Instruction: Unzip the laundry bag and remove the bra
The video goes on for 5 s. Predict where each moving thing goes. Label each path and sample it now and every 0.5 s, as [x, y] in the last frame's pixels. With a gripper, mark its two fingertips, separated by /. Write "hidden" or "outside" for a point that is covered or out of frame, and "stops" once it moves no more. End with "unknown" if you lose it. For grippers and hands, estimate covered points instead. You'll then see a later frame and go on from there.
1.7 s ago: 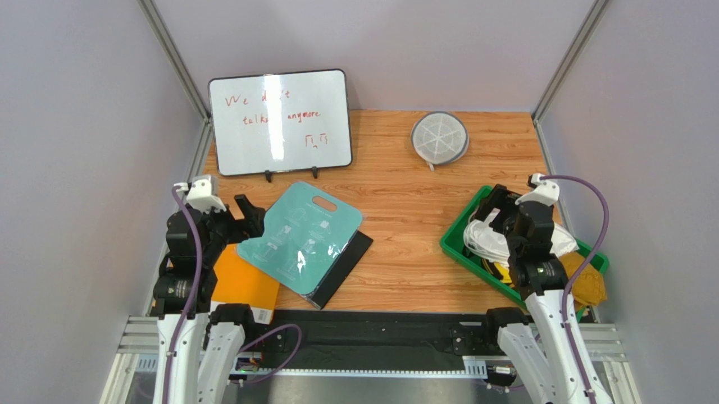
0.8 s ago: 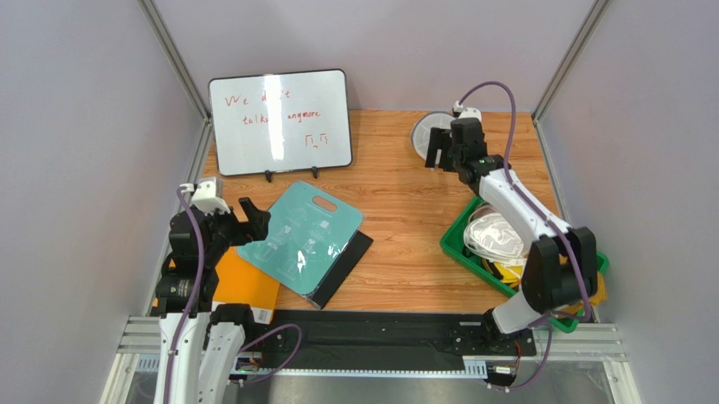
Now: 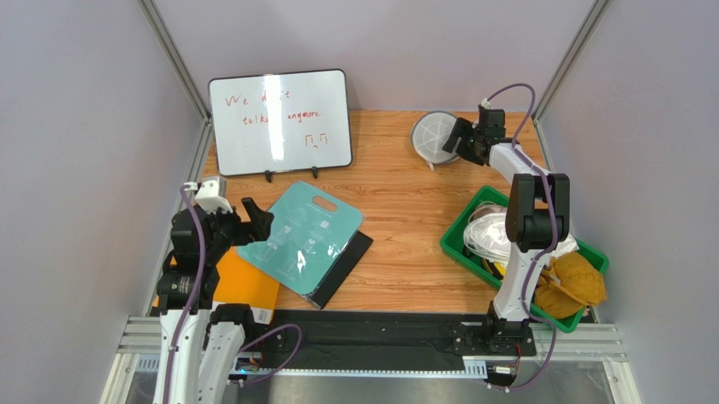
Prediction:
white mesh laundry bag: [438, 138] [440, 132] [441, 133] [440, 146] [413, 171] [389, 203] [386, 216] [389, 221] [391, 220] [395, 216] [390, 212]
robot's left gripper: [242, 217]/[271, 214] [242, 217]/[272, 214] [242, 217]/[272, 214] [242, 217]/[272, 214] [253, 217]/[280, 215] [299, 224]/[321, 224] [337, 235]/[355, 235] [354, 236]/[369, 234] [363, 234]/[376, 231] [374, 228]/[374, 228] [384, 210]/[384, 210]
robot's right gripper: [447, 147]/[467, 156] [454, 143]/[460, 145] [455, 143]/[455, 143] [456, 141]/[456, 141] [410, 172]/[410, 172] [389, 212]/[389, 212] [392, 233]/[392, 233] [395, 237]/[395, 237] [399, 238]/[399, 238] [407, 232]/[407, 232] [401, 228]/[407, 227]

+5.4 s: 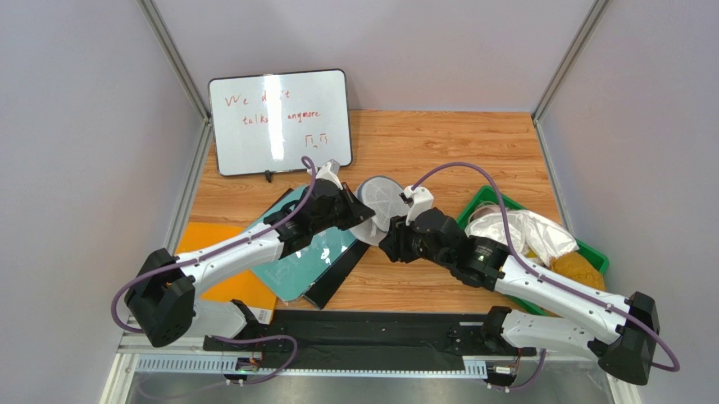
white mesh laundry bag: [379, 210] [376, 216] [374, 218] [369, 223] [364, 237] [365, 255] [366, 274] stops
robot's left gripper: [373, 212]/[373, 212] [370, 220]/[370, 220] [370, 222]/[370, 222] [367, 224]/[367, 224] [356, 236]/[376, 234] [346, 226]/[365, 240] [362, 223]/[373, 249] [369, 243]/[373, 254] [365, 249]/[365, 249] stops
robot's right gripper: [381, 244]/[392, 241] [376, 250]/[398, 242] [381, 243]/[405, 232] [384, 236]/[396, 227] [391, 228]/[391, 228] [390, 247]/[390, 247] [388, 259]/[388, 258] [390, 254]/[390, 253] [398, 239]/[418, 222] [371, 258]/[377, 248] [367, 261]/[374, 252]

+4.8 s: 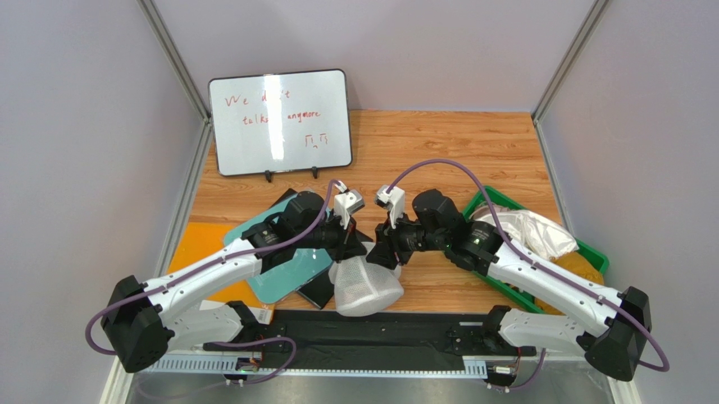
robot's left gripper: [366, 251]/[366, 251] [366, 251]/[366, 251] [365, 250]/[365, 250] [365, 251]/[365, 251] [366, 251]/[366, 251] [365, 250]/[365, 250] [359, 247]/[359, 247] [365, 226]/[376, 245] [375, 232]/[386, 250] [382, 246]/[384, 250] [381, 250]/[381, 250]
robot's right gripper: [367, 259]/[373, 250] [369, 260]/[377, 250] [370, 259]/[381, 248] [370, 258]/[380, 248] [371, 255]/[376, 250] [376, 249]/[376, 249] [389, 247]/[389, 247] [386, 253]/[386, 253] stops

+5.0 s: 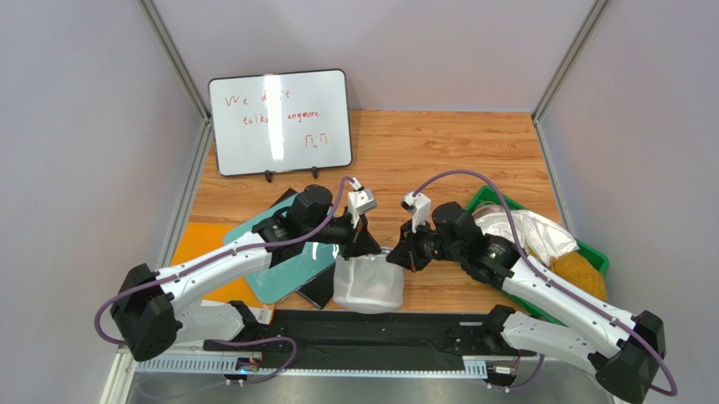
white mesh laundry bag: [368, 279] [372, 269] [372, 265] [371, 274] [370, 274] [370, 276] [370, 277] [368, 275] [372, 268] [386, 254] [386, 263]
robot's left gripper: [381, 250]/[381, 250] [375, 243]/[375, 243] [364, 232]/[372, 247] [380, 243]/[386, 263] [385, 253]/[392, 273] [387, 262]/[389, 266] [387, 264]/[387, 264] [384, 260]/[384, 260] [384, 246]/[384, 246] [390, 242]/[390, 242] [372, 254]/[378, 272]
robot's right gripper: [389, 257]/[389, 257] [398, 245]/[398, 245] [395, 253]/[395, 253] [392, 263]/[392, 263] [391, 265]/[391, 265] [392, 266]/[392, 266] [393, 265]/[393, 265] [396, 257]/[396, 257] [403, 245]/[403, 245] [410, 246]/[410, 246] [401, 271]/[401, 271]

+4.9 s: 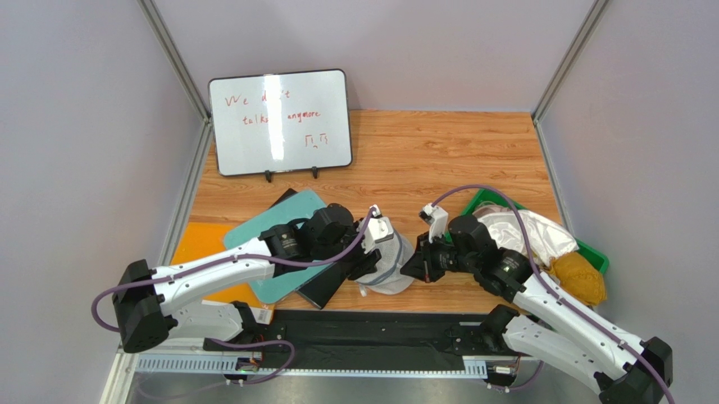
robot's left gripper: [370, 253]/[377, 271] [381, 259]/[388, 281] [388, 257]/[393, 269] [390, 265]/[390, 265] [385, 268]/[385, 268] [380, 269]/[380, 269] [362, 262]/[370, 280] [371, 263]/[379, 284] [379, 272]/[381, 277] stops
robot's right gripper: [402, 271]/[402, 270] [398, 274]/[398, 274] [397, 273]/[398, 273] [401, 269]/[401, 269] [407, 264]/[407, 264] [408, 262]/[408, 262] [396, 272]/[397, 272] [387, 278]/[387, 278] [387, 278]/[387, 278] [391, 275]/[391, 275] [398, 269]/[398, 269]

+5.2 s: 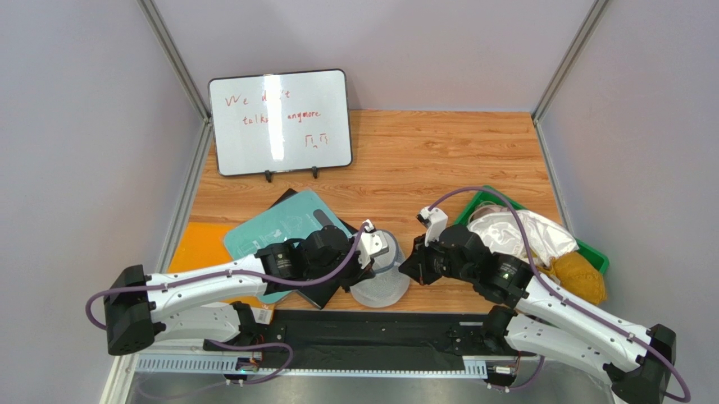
white mesh laundry bag: [379, 269] [384, 265] [393, 255] [390, 255] [380, 266] [381, 277] stops
robot's left gripper: [374, 275]/[374, 275] [382, 269]/[382, 269] [380, 261]/[380, 261] [364, 242]/[376, 267] [379, 234]/[392, 258] [367, 256]/[378, 280] [377, 266]/[385, 282] [379, 276]/[379, 276] [363, 278]/[363, 278] [359, 275]/[366, 289] [380, 276]/[387, 290]
robot's right gripper: [401, 268]/[402, 268] [410, 266]/[410, 266] [408, 267]/[408, 267] [396, 267]/[396, 267] [388, 260]/[388, 260] [396, 273]/[396, 273] [396, 275]/[396, 274] [397, 275]/[397, 275] [405, 277]/[405, 277] stops

